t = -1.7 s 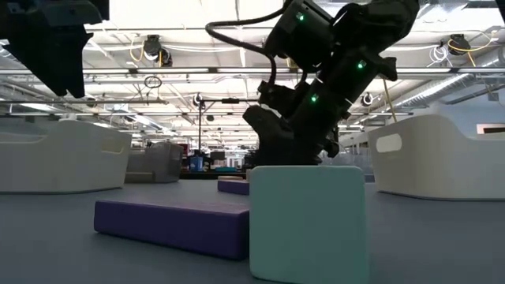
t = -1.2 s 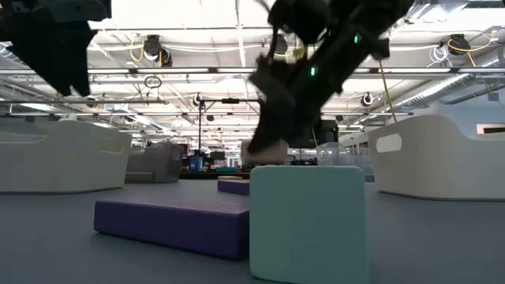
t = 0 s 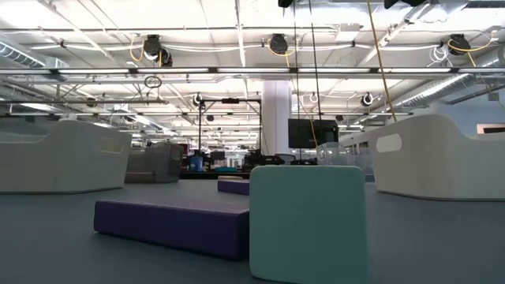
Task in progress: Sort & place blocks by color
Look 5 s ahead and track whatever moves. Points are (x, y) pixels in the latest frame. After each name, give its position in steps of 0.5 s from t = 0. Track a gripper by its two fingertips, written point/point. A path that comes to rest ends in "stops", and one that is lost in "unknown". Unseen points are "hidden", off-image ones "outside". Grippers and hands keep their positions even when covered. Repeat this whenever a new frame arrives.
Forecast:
flat beige block: (230, 179) (230, 179) (230, 179) (230, 179) (230, 179) (230, 179) (230, 179) (230, 179) (230, 179) (235, 164) (231, 113)
robot's left gripper: outside outside outside (189, 82)/(196, 83) (149, 139)/(157, 141) (146, 140)/(160, 143) (187, 99)/(199, 98) (177, 20)/(183, 3) outside (169, 0)/outside (177, 44)/(186, 25)
robot's right gripper: outside outside outside (293, 25)/(296, 54) (298, 21)/(302, 53) (281, 74)/(296, 91) (232, 127)/(257, 137) (219, 161)/(246, 167) (224, 186)/(246, 186) (239, 189)/(246, 188) (231, 108)/(236, 108)

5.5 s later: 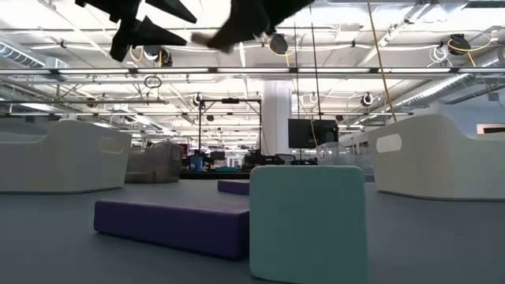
flat beige block: (208, 40) (204, 23) (215, 5) hidden (207, 45) (155, 120) hidden hidden hidden hidden hidden
flat purple block: (240, 187) (240, 187) (240, 187) (240, 187) (240, 187) (240, 187) (240, 187) (240, 187) (240, 187) (236, 187) (238, 164)
robot's left gripper: (188, 43)/(197, 23) (205, 29)/(211, 13) (212, 3)/outside outside (205, 48)/(208, 44) (153, 118)/(159, 118) (143, 127)/(149, 127) (137, 126)/(154, 128) (156, 97)/(173, 91) (164, 57)/(175, 41) (164, 40)/(171, 17)
robot's right gripper: (211, 46)/(215, 45) (203, 27)/(208, 26) (233, 46)/(244, 39) (286, 84)/(297, 80) (280, 108)/(295, 106) (254, 114)/(270, 126) (251, 131)/(268, 138) (251, 133)/(269, 139) (252, 136)/(273, 148) (226, 188)/(252, 187) (245, 215)/(252, 213)

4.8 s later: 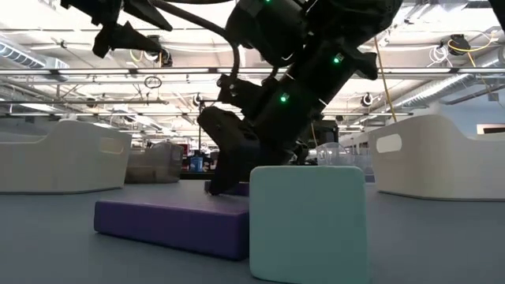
flat purple block: (231, 188) (247, 128) (263, 79) (281, 48) hidden hidden hidden hidden hidden hidden hidden
robot's left gripper: (164, 50)/(174, 30) (159, 31)/(164, 3) (175, 39)/(181, 12) (203, 47)/(213, 23) (206, 55)/(217, 32) (213, 74)/(219, 49) (122, 66)/(93, 0) outside outside outside outside
robot's right gripper: (224, 207)/(243, 203) (250, 185)/(256, 183) (258, 48)/(263, 48) (277, 29)/(281, 31) (338, 126)/(342, 126) (349, 142)/(361, 141) (342, 138)/(360, 139) (341, 131)/(359, 134) (339, 130)/(358, 136) stops

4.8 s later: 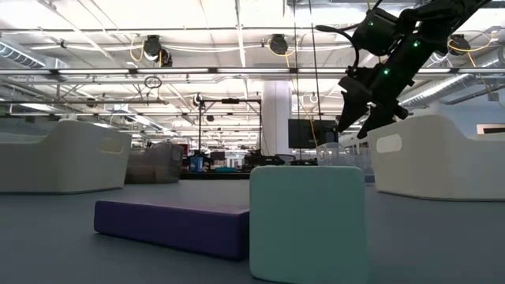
teal rectangular block: hidden (157, 18) hidden hidden (294, 11) (280, 27) (267, 37) (261, 44) (273, 32) (277, 35) (301, 50)
robot's left gripper: outside (165, 36)/(161, 13) outside outside (294, 16)/(303, 9) (275, 39)/(285, 35) (263, 45)/(274, 43) (257, 52)/(267, 50) (270, 39)/(280, 36) (270, 38)/(280, 35) (260, 46)/(286, 39)
robot's right gripper: (339, 130)/(358, 136) (339, 130)/(356, 137) (336, 126)/(352, 135) (309, 91)/(321, 111) (321, 30)/(313, 66) (292, 23)/(296, 52) (268, 23)/(280, 48) (269, 9)/(278, 31) (270, 12)/(278, 32) (274, 24)/(275, 28) (297, 36)/(299, 38)

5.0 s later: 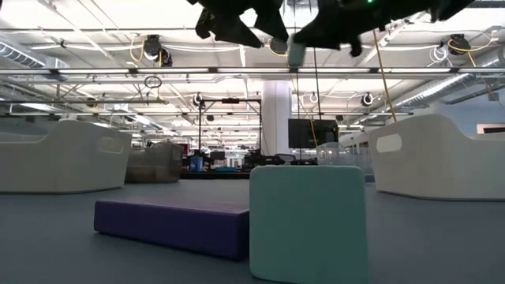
teal rectangular block: (297, 50) (349, 62) (444, 101) hidden hidden hidden hidden hidden hidden hidden hidden
robot's left gripper: (261, 45)/(286, 38) (242, 72)/(267, 68) (234, 80)/(260, 77) (234, 80)/(260, 75) (234, 73)/(262, 62) (230, 61)/(260, 39) (226, 54)/(258, 27) stops
robot's right gripper: (294, 38)/(296, 39) (339, 49)/(339, 53) (424, 92)/(426, 96) (445, 105)/(452, 117) (418, 18)/(413, 56) outside outside outside outside outside outside

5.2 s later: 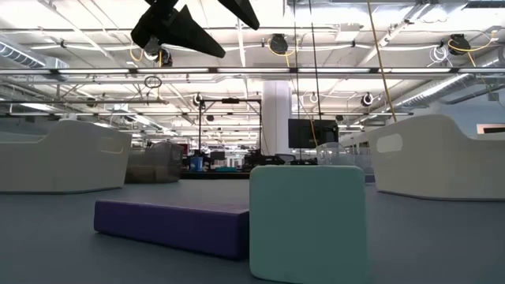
robot's left gripper: (225, 53)/(257, 26) (225, 53)/(257, 25) (223, 50)/(255, 19) (223, 48)/(254, 18) (223, 48)/(254, 18) (223, 48)/(254, 18) (229, 44)/(257, 20) (266, 7)/outside (269, 14)/outside (286, 26)/(307, 4) (297, 18)/(302, 12)
robot's right gripper: outside outside outside outside outside outside outside outside (291, 21)/(294, 15) (290, 26)/(293, 17) (292, 33)/(301, 24)

